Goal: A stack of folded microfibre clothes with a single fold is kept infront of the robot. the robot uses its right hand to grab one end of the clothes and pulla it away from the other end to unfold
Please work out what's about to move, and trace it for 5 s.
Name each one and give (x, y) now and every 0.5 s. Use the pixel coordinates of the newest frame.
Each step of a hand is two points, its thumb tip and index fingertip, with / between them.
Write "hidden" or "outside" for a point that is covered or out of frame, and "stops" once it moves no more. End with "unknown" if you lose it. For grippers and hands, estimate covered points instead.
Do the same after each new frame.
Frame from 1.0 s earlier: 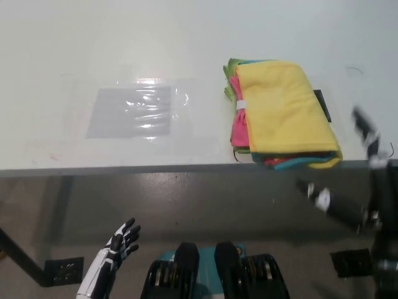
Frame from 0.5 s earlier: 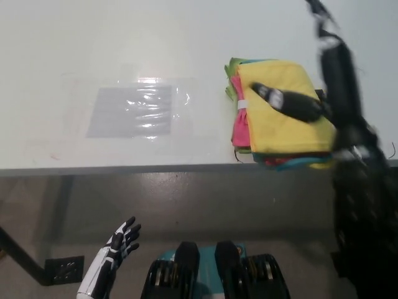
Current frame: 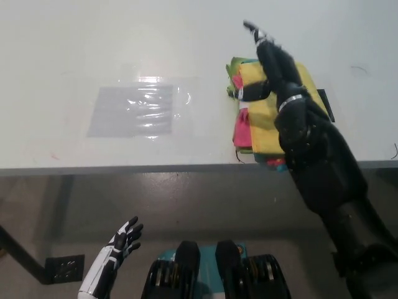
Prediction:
stack of colourful microfibre cloths: (281, 113) (283, 113) (287, 112) (291, 116) (293, 119) (299, 123) (311, 126) (323, 129) (331, 132) stops
left robot hand: (123, 234)/(136, 217) (129, 233)/(137, 215) (131, 228)/(139, 210) (133, 229)/(140, 211) (133, 240)/(139, 222) (133, 241)/(139, 223) (134, 244)/(139, 226) (129, 256)/(133, 237) (132, 259)/(135, 240) (138, 255)/(138, 234) (139, 251)/(141, 229)
right robot hand: (229, 93)/(245, 23) (243, 117)/(256, 60) (256, 103)/(269, 71) (273, 90)/(292, 75) (285, 85)/(307, 76) (314, 91)/(335, 86) (362, 110)/(374, 108) (391, 88)/(397, 92) outside (374, 163)/(397, 153) (305, 219)/(343, 154)

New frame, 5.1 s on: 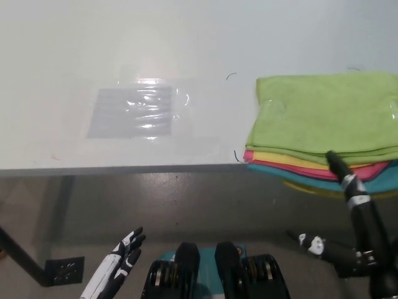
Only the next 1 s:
right robot hand: (288, 233)/(330, 154) (269, 272)/(290, 203) (269, 284)/(286, 216)

